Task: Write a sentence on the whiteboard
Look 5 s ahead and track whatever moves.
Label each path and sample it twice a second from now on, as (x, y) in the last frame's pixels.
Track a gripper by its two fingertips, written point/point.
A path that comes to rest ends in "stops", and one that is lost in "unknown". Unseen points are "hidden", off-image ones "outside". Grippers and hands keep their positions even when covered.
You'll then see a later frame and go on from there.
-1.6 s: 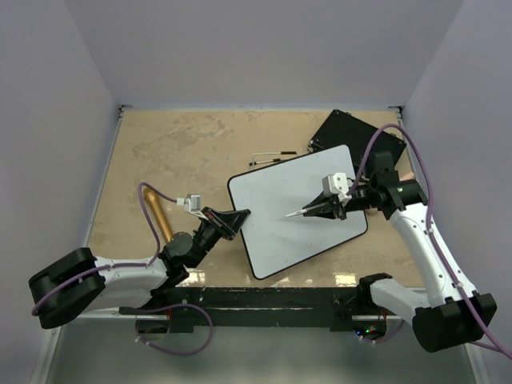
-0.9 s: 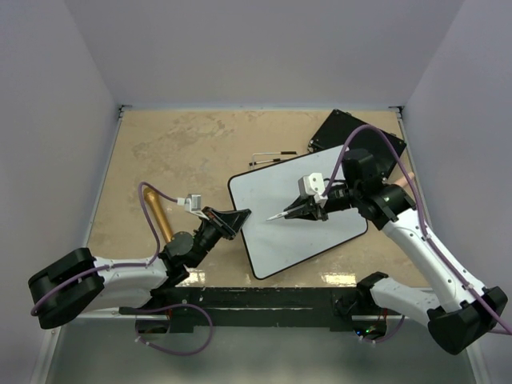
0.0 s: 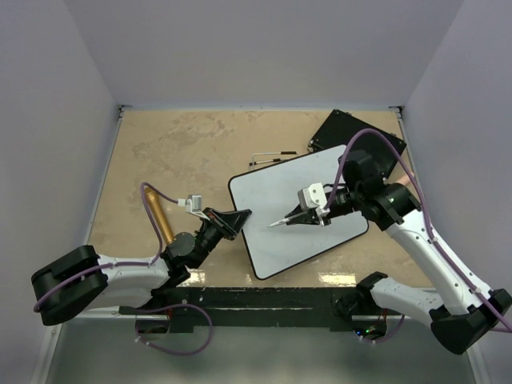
white marker pen: (286, 220) (287, 212) (284, 205) (272, 194) (268, 191) (266, 191) (267, 193) (267, 194) (270, 205) (269, 199) (267, 195)
robot's right gripper: (287, 220)/(286, 217) (296, 208)/(296, 205) (284, 206)/(284, 202) (272, 196)/(273, 193) (267, 192)/(268, 189) (266, 192)/(266, 189) (265, 192)/(266, 189) (266, 194)/(267, 192) (269, 207)/(269, 204) (268, 199)/(269, 196) (264, 193)/(265, 191)

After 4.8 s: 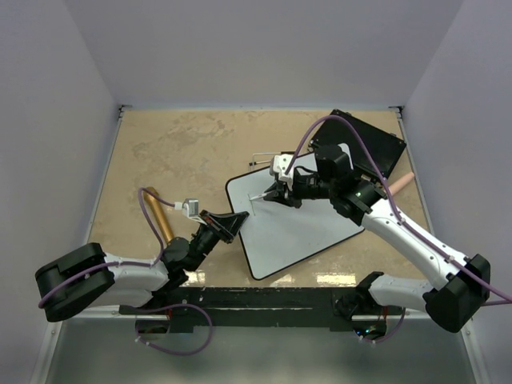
white marker pen: (266, 194) (270, 195) (273, 196) (273, 202) (271, 207) (276, 200) (278, 196) (278, 197) (278, 197) (279, 197) (282, 199)
robot's right gripper: (265, 195)/(265, 192) (265, 186)/(266, 184) (272, 190)/(273, 188) (271, 204)/(272, 201) (267, 210)/(267, 207) (279, 199)/(279, 196) (276, 197)/(277, 195) (277, 197)/(278, 194) (279, 205)/(279, 202) (279, 194)/(280, 192) (282, 200)/(282, 198)

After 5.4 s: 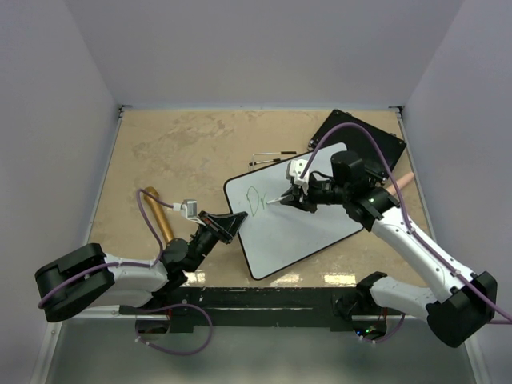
white marker pen: (282, 198) (286, 194) (284, 192) (283, 197) (287, 197) (291, 191) (290, 189) (290, 193) (292, 193) stops
robot's right gripper: (281, 199)/(282, 197) (285, 194)/(286, 192) (283, 193)/(283, 190) (282, 198)/(282, 195) (285, 199)/(285, 196) (290, 191)/(291, 189) (289, 189)/(289, 187) (288, 194)/(289, 192) (290, 193)/(291, 191) (290, 189)/(291, 186) (290, 189)/(291, 186)

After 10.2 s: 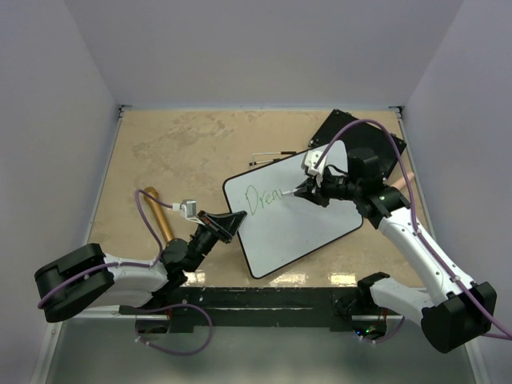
white marker pen: (298, 190) (298, 186) (300, 188) (302, 183) (305, 185) (308, 183) (310, 180) (312, 183) (312, 184) (316, 181) (314, 177)
robot's right gripper: (296, 191)/(297, 188) (296, 184)/(297, 182) (299, 191)/(300, 189) (298, 185)/(299, 183) (302, 183)/(303, 181) (304, 188)/(305, 185) (311, 180)/(312, 178) (311, 184)/(312, 181) (311, 185)/(312, 182) (315, 181)/(316, 179) (313, 179)/(314, 177)

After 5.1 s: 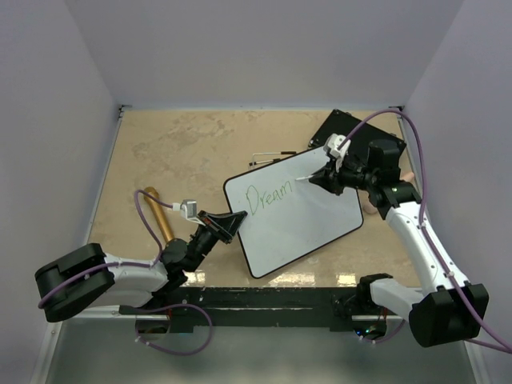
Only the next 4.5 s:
white marker pen: (312, 177) (312, 177) (311, 177) (310, 178) (308, 179) (311, 183) (313, 186) (310, 183) (323, 174) (321, 178)
robot's right gripper: (310, 178)/(312, 176) (309, 176)/(310, 174) (311, 178)/(312, 175) (308, 178)/(310, 176) (306, 180)/(307, 178) (309, 183)/(310, 181) (310, 190)/(311, 188) (308, 184)/(309, 182) (321, 175)/(322, 173) (320, 178)/(321, 176)

